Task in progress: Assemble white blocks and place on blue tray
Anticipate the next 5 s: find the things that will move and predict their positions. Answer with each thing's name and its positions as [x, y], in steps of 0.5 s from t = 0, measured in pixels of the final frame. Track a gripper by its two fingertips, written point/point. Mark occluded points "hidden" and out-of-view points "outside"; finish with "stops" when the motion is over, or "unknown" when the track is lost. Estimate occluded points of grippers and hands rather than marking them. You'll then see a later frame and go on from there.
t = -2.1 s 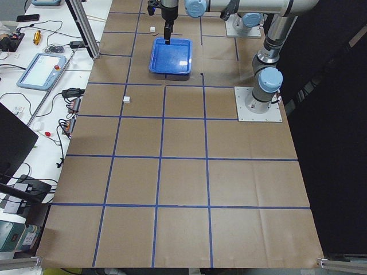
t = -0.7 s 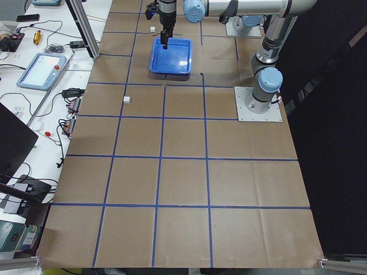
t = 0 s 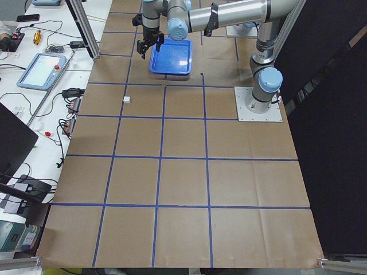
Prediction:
small white block: [127, 100] [127, 100] [127, 100] [127, 100] [128, 95] [129, 91] [131, 86] [144, 73] [161, 57] [168, 53] [170, 55]
robot's left gripper: [145, 59]/[158, 52] [133, 74]/[149, 73] [123, 86]/[138, 89] [121, 95]/[136, 97] [123, 99]/[137, 101] [126, 99]/[132, 100] [130, 84]/[136, 85] [145, 61]/[151, 62] [163, 53]/[168, 54] [171, 54]/[176, 53] [173, 56]/[177, 56]
robot's right gripper: outside outside outside outside outside outside [161, 8]/[149, 9] [158, 20]/[147, 19] [159, 26]/[147, 26] [161, 29]/[150, 29] [161, 30]/[151, 30]

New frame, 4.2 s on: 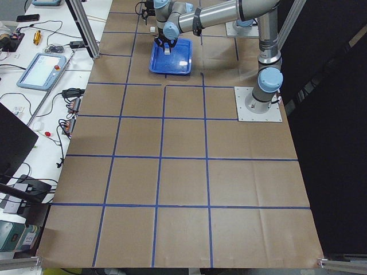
small white block: [167, 52] [169, 53] [171, 55] [173, 57] stops
small white block: [153, 29] [153, 29] [153, 28] [153, 28] [152, 22] [151, 15] [155, 22] [161, 32] [167, 41] [170, 47] [172, 52]
robot's left gripper: [167, 52]/[172, 52] [172, 55]/[177, 54] [173, 57]/[178, 57] [172, 58]/[179, 57] [167, 50]/[180, 50] [166, 39]/[181, 37] [172, 36]/[186, 31] [175, 37]/[184, 29] [174, 38]/[178, 28] [172, 41]/[174, 30] [172, 44]/[173, 32]
robot's right gripper: [160, 28]/[148, 27] [162, 30]/[150, 30] [160, 31]/[151, 31] [157, 31]/[152, 31] [152, 25]/[148, 25] [154, 18]/[149, 17] [161, 24]/[156, 23] [166, 37]/[161, 36] [171, 46]/[167, 45] [174, 51]/[169, 50] [176, 55]/[171, 54]

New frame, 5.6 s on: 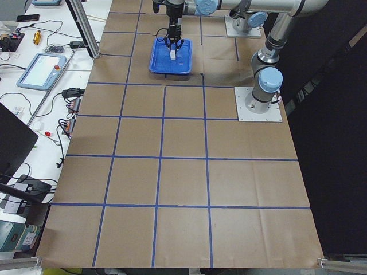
robot's right gripper: [176, 55]/[171, 54] [176, 55]/[171, 55] [176, 55]/[171, 55] [176, 56]/[172, 55] [177, 56]/[172, 56] [177, 57]/[172, 56] [180, 56]/[169, 54] [178, 53]/[165, 51] [172, 47]/[160, 44] [167, 28]/[155, 26] [166, 9]/[156, 6]

